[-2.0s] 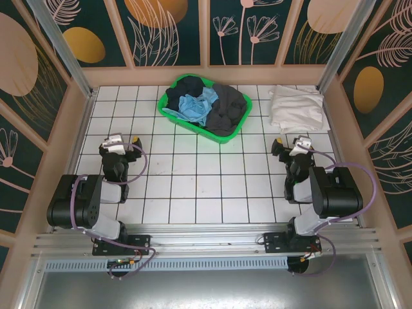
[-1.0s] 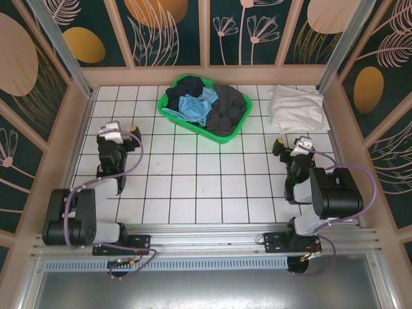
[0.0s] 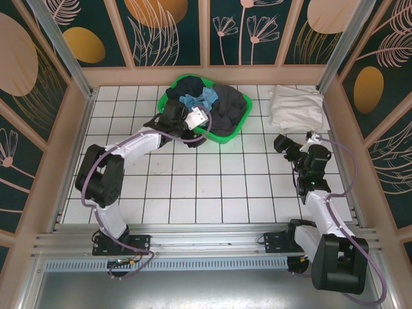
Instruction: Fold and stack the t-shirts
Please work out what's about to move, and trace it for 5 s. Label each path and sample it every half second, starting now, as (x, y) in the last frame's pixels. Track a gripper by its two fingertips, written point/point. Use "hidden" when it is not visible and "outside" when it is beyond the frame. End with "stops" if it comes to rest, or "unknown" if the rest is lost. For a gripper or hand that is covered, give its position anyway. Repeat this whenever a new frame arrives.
green plastic basket: (205, 108) (205, 108) (205, 108) (187, 111) (131, 115) (105, 116) (98, 114) stops
light blue t-shirt: (195, 108) (195, 108) (195, 107) (180, 110) (128, 116) (105, 117) (100, 114) (99, 113) (99, 113) (102, 111) (167, 61)
dark gray t-shirt: (227, 109) (227, 109) (227, 109) (209, 102) (135, 100) (103, 98) (100, 97) stops
dark navy t-shirt: (184, 92) (184, 92) (183, 92) (159, 108) (119, 131) (100, 139) (93, 134) stops
robot's left gripper: (192, 118)/(203, 136) (199, 125)/(203, 134) (200, 124)/(205, 135) (197, 128)/(200, 133) (152, 109)/(155, 111) (131, 104)/(134, 105) (126, 103)/(128, 104) (113, 91)/(132, 93) (96, 98)/(109, 94) (105, 82)/(105, 82) outside
robot's right gripper: (280, 136)/(297, 144) (280, 138)/(296, 146) (279, 138)/(295, 146) (280, 138)/(296, 147) (280, 139)/(296, 147) (280, 139)/(296, 148) (280, 140)/(296, 150) (281, 141)/(297, 150) (280, 140)/(295, 150) (278, 140)/(294, 148) (266, 131)/(281, 136)

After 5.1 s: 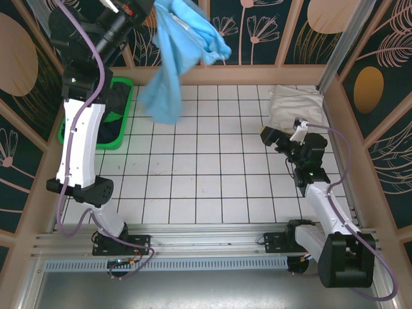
light blue t-shirt: (180, 52) (200, 138) (203, 152) (203, 152) (208, 150) (213, 146) (213, 139) (214, 131) (212, 132) stops
robot's left gripper: outside (151, 51)/(167, 46) (149, 132)/(167, 129) (164, 136)/(165, 136) (158, 121)/(165, 120) (170, 147)/(176, 146) (173, 132)/(173, 132) (156, 82)/(178, 80) (155, 132)/(171, 130) (163, 105)/(176, 103) (170, 111)/(170, 111)
robot's right gripper: (264, 128)/(279, 132) (250, 134)/(265, 137) (228, 173)/(246, 173) (244, 184)/(246, 185) (248, 153)/(255, 153) (260, 173)/(274, 178) (265, 183)/(266, 183) (265, 118)/(265, 118) (261, 169)/(261, 169) (261, 167)/(262, 167) (264, 163)/(264, 163)

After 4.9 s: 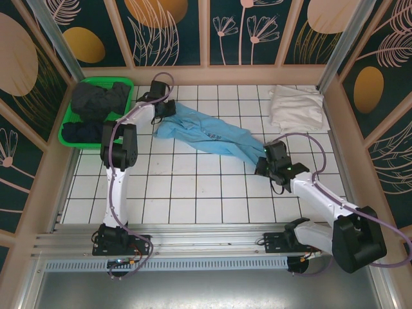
light blue t-shirt: (209, 134) (209, 127) (205, 111) (191, 105) (185, 110) (193, 129) (195, 137) (193, 140) (192, 142) stops
robot's left gripper: (170, 111)/(171, 111) (147, 82)/(147, 82) (131, 38)/(131, 38) (110, 28)/(111, 28) (135, 145)/(137, 145) (137, 139)/(148, 134) (159, 121)/(168, 117) (149, 137)/(158, 133) (149, 135)/(159, 130) stops
robot's right gripper: (263, 165)/(263, 165) (267, 129)/(268, 129) (272, 84)/(273, 84) (286, 65)/(287, 65) (265, 155)/(268, 156) (254, 146)/(263, 149) (252, 156)/(260, 158) (264, 140)/(264, 140) (251, 148)/(258, 150) (257, 147)/(258, 147) (256, 169)/(258, 169)

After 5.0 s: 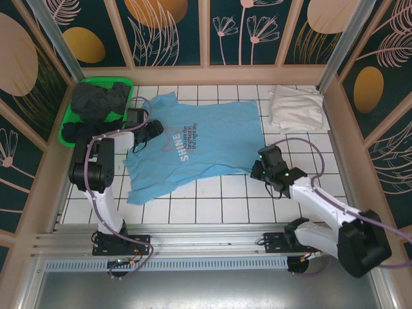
light blue t-shirt: (191, 143) (192, 144) (192, 144) (194, 147) (196, 150) (199, 151) (199, 151) (199, 151) (200, 150) stops
robot's left gripper: (150, 133)/(159, 128) (149, 128)/(158, 123) (149, 128)/(159, 123) (150, 129)/(160, 124) (150, 123)/(160, 118) (145, 131)/(155, 125) (161, 189)/(173, 187) (159, 197)/(166, 196) (163, 168)/(172, 169) (156, 166)/(169, 167) (161, 186)/(166, 186)
robot's right gripper: (256, 168)/(258, 169) (250, 155)/(258, 158) (240, 160)/(250, 161) (243, 178)/(254, 180) (257, 182)/(268, 186) (246, 156)/(258, 160) (254, 176)/(267, 180) (255, 172)/(268, 177) stops

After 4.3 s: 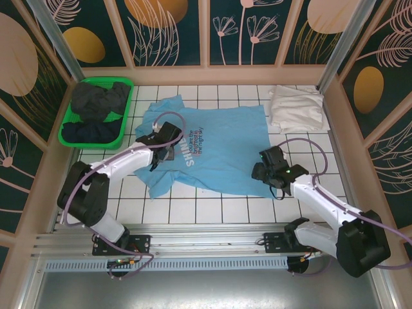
light blue t-shirt: (201, 149) (201, 149) (202, 148) (202, 147) (202, 147) (202, 147) (202, 147) (202, 147) (202, 145) (202, 139) (202, 137)
robot's left gripper: (154, 150)/(166, 151) (161, 186)/(174, 187) (159, 177)/(159, 177) (156, 136)/(164, 138) (163, 151)/(173, 153) (172, 155)/(177, 156) (165, 164)/(175, 164) (171, 166)/(179, 166) (174, 163)/(174, 163) (174, 140)/(174, 140) (166, 136)/(166, 136)
robot's right gripper: (258, 172)/(272, 176) (256, 172)/(271, 177) (259, 169)/(273, 174) (256, 162)/(271, 167) (258, 171)/(272, 177) (264, 187)/(278, 195) (267, 193)/(277, 200) (270, 190)/(272, 191) (269, 175)/(269, 175) (267, 154)/(268, 154) (265, 148)/(265, 148)

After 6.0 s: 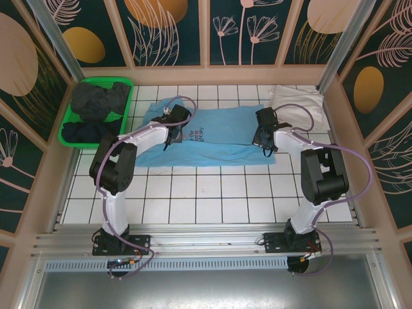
robot's left gripper: (167, 135)/(167, 135) (156, 153)/(156, 153) (156, 167)/(156, 167) (164, 144)/(164, 144) (154, 140)/(167, 141) (132, 160)/(151, 159) (145, 143)/(162, 141) (165, 142)/(167, 142) (162, 134)/(178, 136) (136, 159)/(149, 158) (134, 168)/(136, 167)
robot's right gripper: (264, 142)/(264, 142) (268, 166)/(268, 166) (269, 173)/(270, 173) (268, 152)/(268, 152) (265, 144)/(272, 147) (255, 163)/(264, 167) (260, 164)/(268, 168) (260, 162)/(268, 166) (261, 163)/(269, 167) (263, 159)/(269, 162) (274, 167)/(278, 169)

